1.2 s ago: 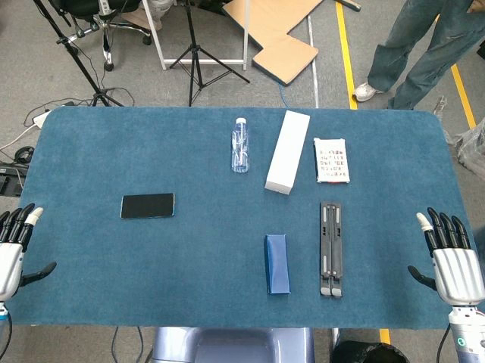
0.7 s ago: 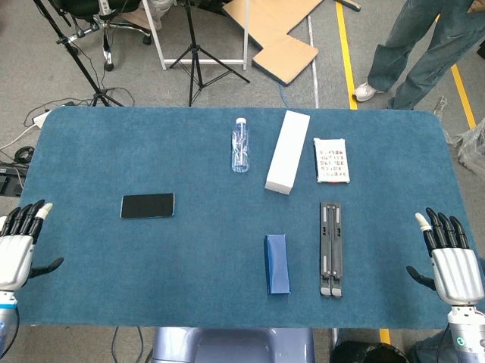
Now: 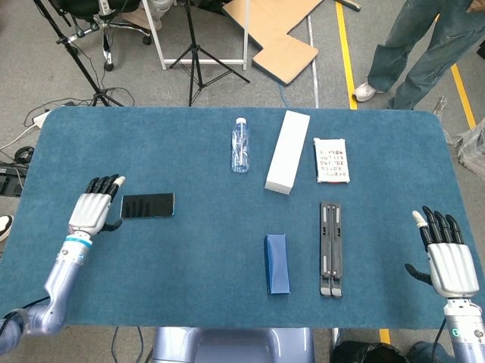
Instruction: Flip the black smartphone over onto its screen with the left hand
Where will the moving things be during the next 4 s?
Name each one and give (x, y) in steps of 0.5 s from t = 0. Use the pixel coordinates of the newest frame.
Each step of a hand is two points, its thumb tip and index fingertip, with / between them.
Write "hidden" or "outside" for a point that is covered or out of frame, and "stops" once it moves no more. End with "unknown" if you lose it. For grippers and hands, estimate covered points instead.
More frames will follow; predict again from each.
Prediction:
black smartphone with turquoise back: (148, 206) (148, 204) (149, 202) (150, 203) (158, 215) (159, 219) (161, 218) (161, 214) (159, 209)
left robot hand: (120, 222)/(124, 178) (136, 219)/(141, 179) (149, 216)/(155, 181) (151, 214)/(158, 189) (157, 228)/(167, 205) (157, 229)/(168, 208) (154, 219)/(169, 204) (147, 204)/(165, 194) (142, 197)/(157, 185)

